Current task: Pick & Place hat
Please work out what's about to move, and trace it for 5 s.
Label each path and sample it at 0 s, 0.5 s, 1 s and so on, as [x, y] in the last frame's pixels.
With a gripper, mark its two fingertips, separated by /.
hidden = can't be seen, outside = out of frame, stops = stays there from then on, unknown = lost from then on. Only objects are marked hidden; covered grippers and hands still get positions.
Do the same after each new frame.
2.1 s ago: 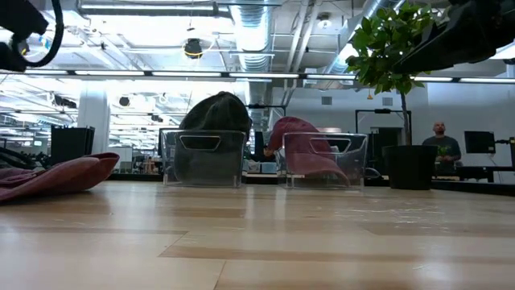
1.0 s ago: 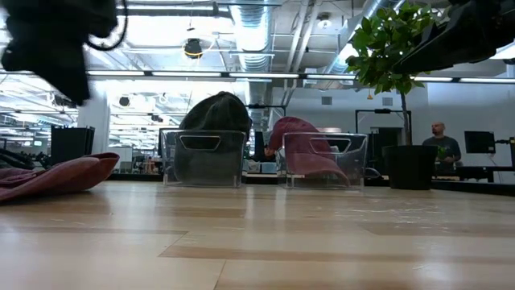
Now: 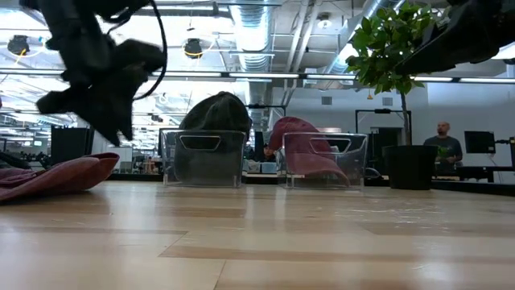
maroon baseball cap: [40, 177] [40, 177] [40, 177] [40, 177] [49, 169] [69, 164] [152, 163] [219, 122] [201, 96] [155, 92] [161, 91]
robot's left gripper: [117, 145]/[127, 141] [118, 136]/[137, 125] [108, 140]/[127, 132] [87, 149]/[106, 146] [93, 171]/[112, 171] [151, 192]/[153, 191] [230, 132]/[231, 131] [268, 35]/[269, 34] outside outside outside
robot's right gripper: [404, 69]/[396, 72] [428, 58]/[416, 64] [441, 58]/[427, 63] [441, 58]/[427, 63] [442, 58]/[427, 63] [442, 58]/[427, 63] [442, 58]/[427, 63] [434, 42]/[421, 49] [390, 96]/[378, 96] [335, 102]/[326, 100] [310, 94]/[284, 90]

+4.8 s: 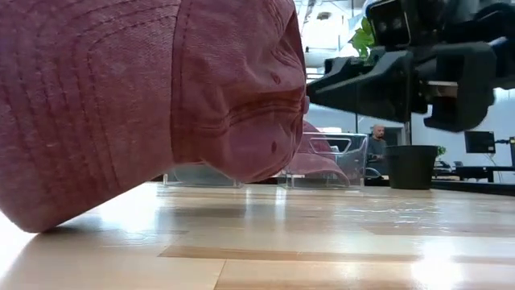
maroon baseball cap: [141, 90] [192, 91] [243, 92] [289, 96] [321, 111] [352, 126] [354, 21] [340, 5] [348, 4] [360, 7] [372, 8]
robot's left gripper: outside outside outside [264, 23]/[263, 6] outside [287, 4]/outside [282, 29]/[282, 17] [288, 47]/[286, 32] [285, 35]/[281, 17] [282, 24]/[277, 4] [283, 20]/outside
robot's right gripper: [314, 100]/[297, 96] [329, 73]/[300, 74] [349, 37]/[348, 37] [398, 63]/[398, 63] [381, 11]/[380, 12] [349, 39]/[348, 39] outside outside outside outside outside

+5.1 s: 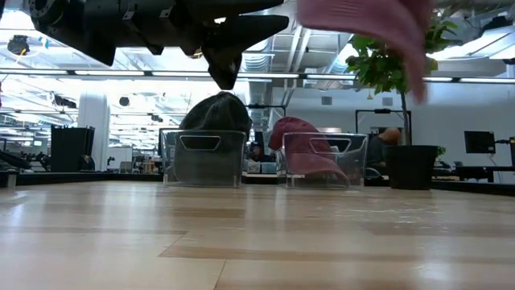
maroon baseball cap: [374, 8] [372, 5] [373, 4] [369, 3] [353, 5] [314, 19] [307, 14] [295, 9] [297, 4] [295, 5] [292, 8]
robot's left gripper: [284, 18]/outside [292, 2]/outside [296, 10]/outside [295, 16]/outside [296, 11]/outside [295, 7]/[294, 2] outside outside outside outside outside

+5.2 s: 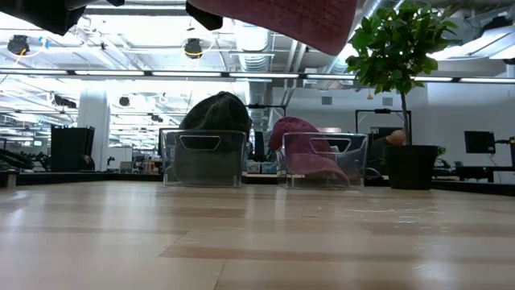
maroon baseball cap: [291, 9] [288, 14] [289, 13] [290, 12] [290, 13] [290, 14] [290, 14] [290, 14] [290, 13] [290, 21] [325, 24]

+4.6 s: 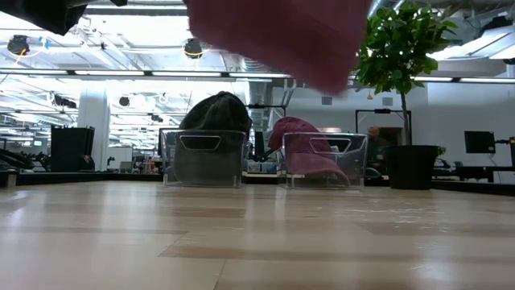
maroon baseball cap: [290, 23] [334, 24] [328, 52] [322, 79] [322, 105] [317, 118] [313, 126] [313, 135] [312, 139] stops
robot's right gripper: outside outside [320, 30]/[320, 30] [308, 55]/[308, 55] [307, 78]/[307, 78] [307, 73]/[307, 73] [300, 80]/[300, 80] [306, 94]/[306, 94] [310, 94]/[310, 94] [310, 21]/[313, 27] outside

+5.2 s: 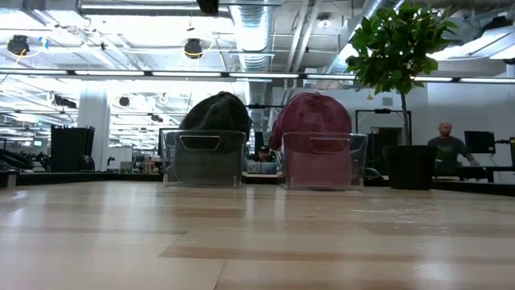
robot's left gripper: outside outside [175, 26]/[169, 8] [153, 55]/[145, 39] [153, 57]/[144, 42] [153, 58]/[145, 43] [153, 58]/[145, 43] [160, 65]/[157, 52] [161, 62]/[156, 51] [158, 54]/[151, 41] [158, 54]/[151, 41]
robot's right gripper: outside outside outside outside/[478, 13] [483, 36]/[449, 53] [463, 57]/[437, 70] stops

